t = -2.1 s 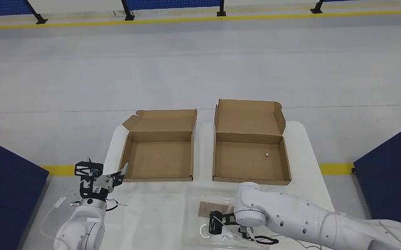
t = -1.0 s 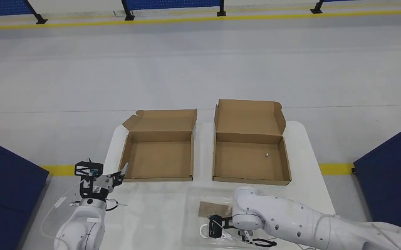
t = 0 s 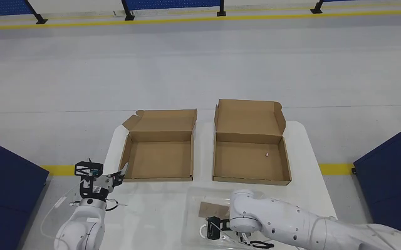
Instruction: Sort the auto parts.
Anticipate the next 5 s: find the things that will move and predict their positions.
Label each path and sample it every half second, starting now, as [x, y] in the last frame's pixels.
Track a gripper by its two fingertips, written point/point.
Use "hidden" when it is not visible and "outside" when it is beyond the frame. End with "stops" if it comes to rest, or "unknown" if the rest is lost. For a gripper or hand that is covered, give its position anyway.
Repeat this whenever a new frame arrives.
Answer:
metal block with pin: hidden hidden hidden hidden [226, 218] [224, 215] [222, 210] [222, 204] [224, 197] [231, 188] [238, 180]
robot's right gripper: [243, 235]/[243, 231] [239, 227]/[239, 224] [244, 223]/[244, 220] [229, 219]/[229, 216] [227, 220]/[227, 217] [222, 217]/[221, 214] [225, 214]/[224, 212] [225, 202]/[223, 200] [227, 197]/[225, 195] [232, 182]/[228, 181] [234, 183]/[229, 183]

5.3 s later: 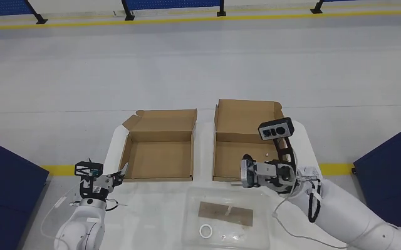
metal block with pin: [242, 176] [268, 162] [301, 146] [292, 149] [294, 149] [321, 140] [304, 151] [320, 156] [312, 161] [304, 166] [297, 166]
robot's right gripper: [252, 168]/[246, 168] [284, 150]/[276, 153] [309, 135]/[300, 138] [315, 129]/[306, 133] [288, 147]/[279, 150] [336, 125]/[327, 128] [306, 140]/[296, 143] [348, 148]/[336, 148] [343, 153]/[331, 154] [319, 160]/[307, 159] [314, 160]/[302, 160]

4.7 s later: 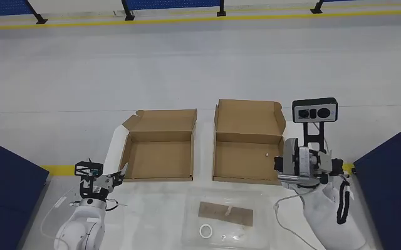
metal block with pin: [301, 167] [295, 165] [281, 164] [271, 165] [270, 171] [285, 178] [279, 172] [271, 168] [266, 163] [263, 157] [254, 157]
robot's right gripper: [314, 160]/[303, 160] [308, 158]/[297, 158] [295, 156]/[284, 155] [292, 156]/[282, 155] [281, 162]/[275, 161] [294, 178]/[290, 177] [280, 169]/[279, 168] [268, 165]/[269, 165] [268, 161]/[270, 160] [263, 154]/[265, 152] [250, 155]/[252, 154]

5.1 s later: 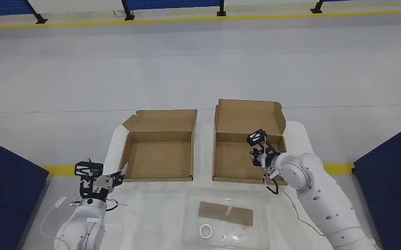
robot's right gripper: [250, 155]/[252, 154] [252, 154]/[254, 153] [249, 154]/[251, 152] [249, 153]/[251, 152] [255, 154]/[257, 153] [254, 158]/[256, 156] [253, 159]/[255, 158] [243, 160]/[264, 149] [239, 158]/[266, 144] [238, 164]/[261, 143] [231, 171]/[248, 142]

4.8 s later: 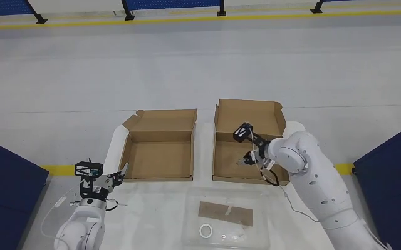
robot's right gripper: [236, 164]/[258, 141] [224, 184]/[236, 151] [217, 202]/[223, 164] [224, 216]/[226, 175] [227, 235]/[225, 191] [229, 239]/[226, 195] [227, 240]/[224, 199] [227, 244]/[224, 202] [225, 244]/[224, 203] [227, 246]/[225, 205] [225, 241]/[224, 221]

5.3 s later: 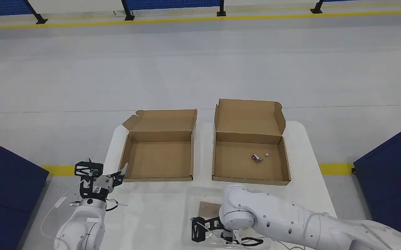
small silver flange nut: hidden hidden hidden hidden hidden hidden [227, 214] [230, 209] [234, 205] [246, 204] [275, 202]
robot's right gripper: [225, 245]/[224, 225] [225, 246]/[223, 230] [223, 243]/[222, 230] [222, 236]/[222, 235] [226, 222]/[226, 222] [224, 215]/[225, 215] [228, 212]/[228, 211] [228, 208]/[228, 207] [236, 203]/[236, 203] [253, 206]/[252, 206] [277, 199]/[276, 199]

